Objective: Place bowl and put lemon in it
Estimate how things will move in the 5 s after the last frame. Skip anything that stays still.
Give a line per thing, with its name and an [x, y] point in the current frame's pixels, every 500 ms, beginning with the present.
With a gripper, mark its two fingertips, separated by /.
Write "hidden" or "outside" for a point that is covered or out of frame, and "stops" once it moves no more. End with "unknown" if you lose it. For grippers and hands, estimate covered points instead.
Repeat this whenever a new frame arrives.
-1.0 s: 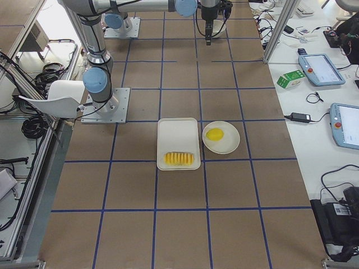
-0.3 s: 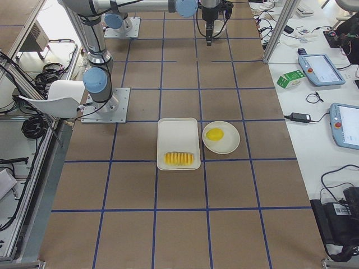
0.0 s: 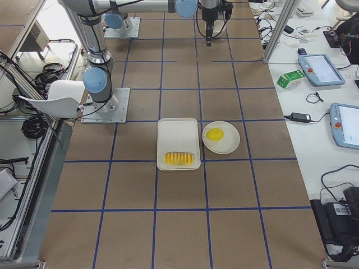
yellow lemon: [214, 134] [214, 134] [214, 134] [214, 135] [214, 135] [214, 135] [215, 129] [218, 106] [219, 82] [215, 63] [214, 61]
right gripper (near arm): [209, 46]/[209, 40] [211, 59]/[211, 53] [216, 94]/[216, 87] [220, 113]/[220, 106] [219, 124]/[218, 116] [218, 134]/[217, 126] [218, 136]/[217, 126] [220, 113]/[220, 103] [220, 89]/[220, 79] [216, 69]/[216, 60] [214, 67]/[214, 58]
left gripper (far arm): outside outside outside outside outside outside [215, 26]/[215, 22] [216, 24]/[216, 21] [213, 26]/[213, 24] [206, 35]/[206, 32] [203, 41]/[203, 38]

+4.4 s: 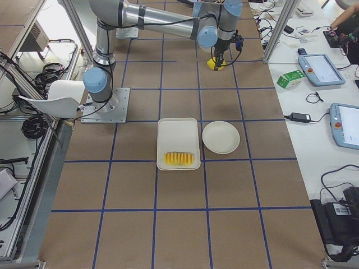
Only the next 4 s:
yellow lemon: [216, 64] [214, 62] [212, 59] [210, 57] [205, 53] [201, 50] [199, 53] stops
right gripper (near arm): [217, 70]/[217, 61] [214, 68]/[214, 59] [212, 66]/[212, 57] [209, 63]/[209, 54] [204, 59]/[204, 50] [200, 55]/[200, 47] [198, 58]/[198, 50] [202, 56]/[202, 49] [206, 53]/[206, 47]
left gripper (far arm): [206, 33]/[206, 30] [204, 39]/[204, 37] [201, 46]/[201, 43] [198, 48]/[198, 45] [198, 41]/[198, 37] [198, 34]/[198, 30] stops

